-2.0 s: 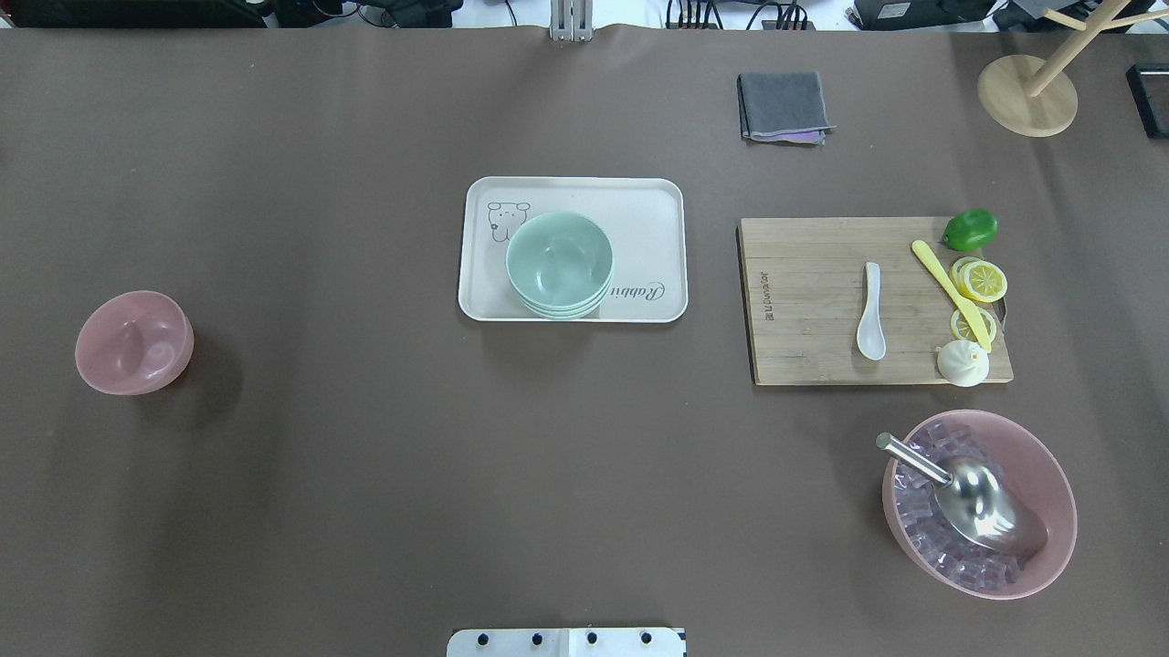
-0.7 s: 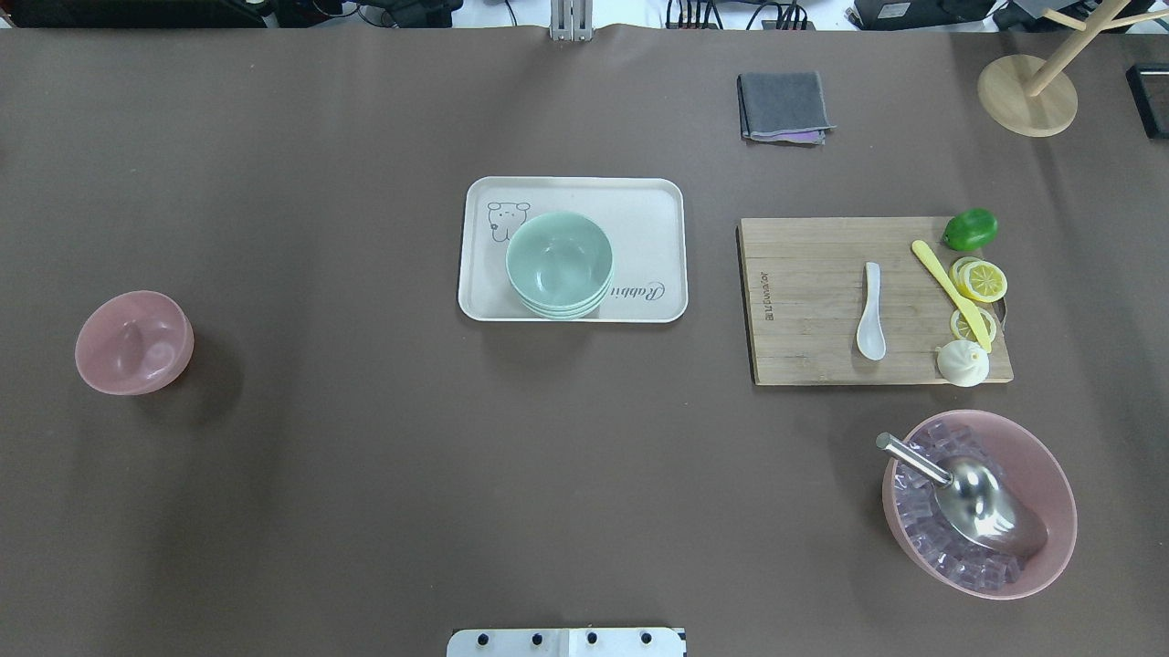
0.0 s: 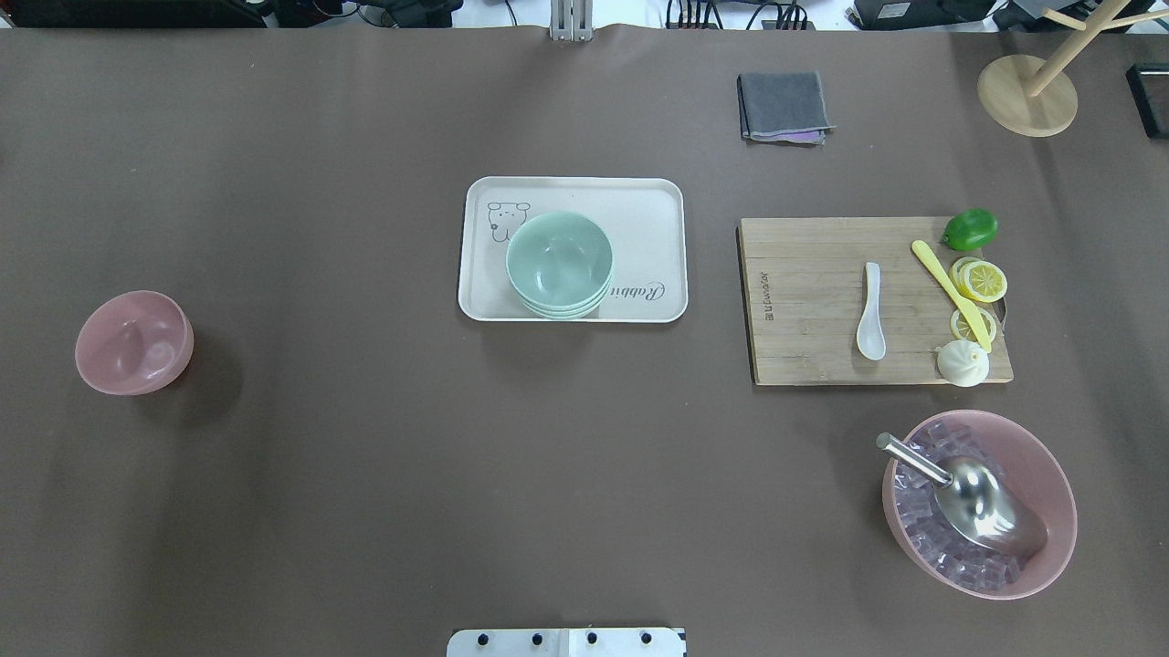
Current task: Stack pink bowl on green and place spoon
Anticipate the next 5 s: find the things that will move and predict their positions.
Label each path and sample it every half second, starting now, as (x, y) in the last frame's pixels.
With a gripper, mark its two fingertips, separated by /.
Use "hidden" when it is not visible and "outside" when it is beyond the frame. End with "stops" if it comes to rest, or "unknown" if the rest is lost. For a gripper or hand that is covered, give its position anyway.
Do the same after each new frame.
small pink bowl: (133, 343) (133, 343) (133, 343) (133, 343) (151, 351) (180, 334) (326, 277) (520, 241) (553, 249) (559, 255) (563, 254)
robot's left gripper: outside outside outside/(15, 333) (57, 333)/(106, 343) (115, 347)/(122, 348) (216, 275)/(219, 275) (362, 230)/(365, 230) (475, 260)/(478, 259) (503, 274)/(506, 273) (507, 275)/(510, 274) (512, 266)/(515, 265)
robot's right gripper: outside outside (1150, 249)/outside (1125, 248)/outside (1113, 247)/outside (1032, 251)/(1090, 247) (912, 271)/(974, 271) (842, 279)/(899, 279) (847, 282)/(892, 283) (862, 291)/(894, 292) (868, 295)/(882, 295)

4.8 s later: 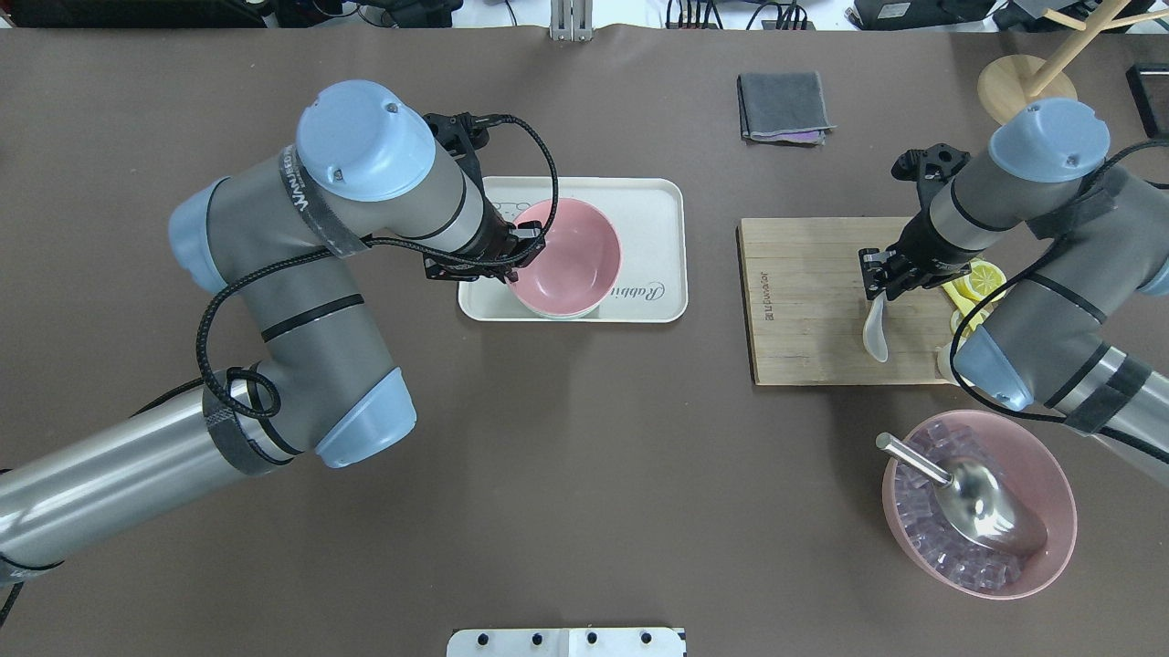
white soup spoon: (875, 321) (876, 321) (869, 317) (680, 252) (567, 226) (549, 231) (567, 250) stops
robot's left gripper: (509, 273)/(512, 273) (511, 259)/(513, 258) (491, 253)/(522, 246) (308, 244)/(380, 244) (213, 246)/(284, 254) (209, 246)/(280, 253) (194, 240)/(266, 248) (25, 230)/(98, 248) outside outside outside
robot's right gripper: (866, 294)/(886, 294) (871, 294)/(876, 295) (850, 284)/(855, 284) (677, 207)/(683, 209) (571, 197)/(576, 200) (564, 188)/(570, 191) (656, 225)/(705, 250) (905, 197)/(974, 210) (1145, 205)/outside outside outside

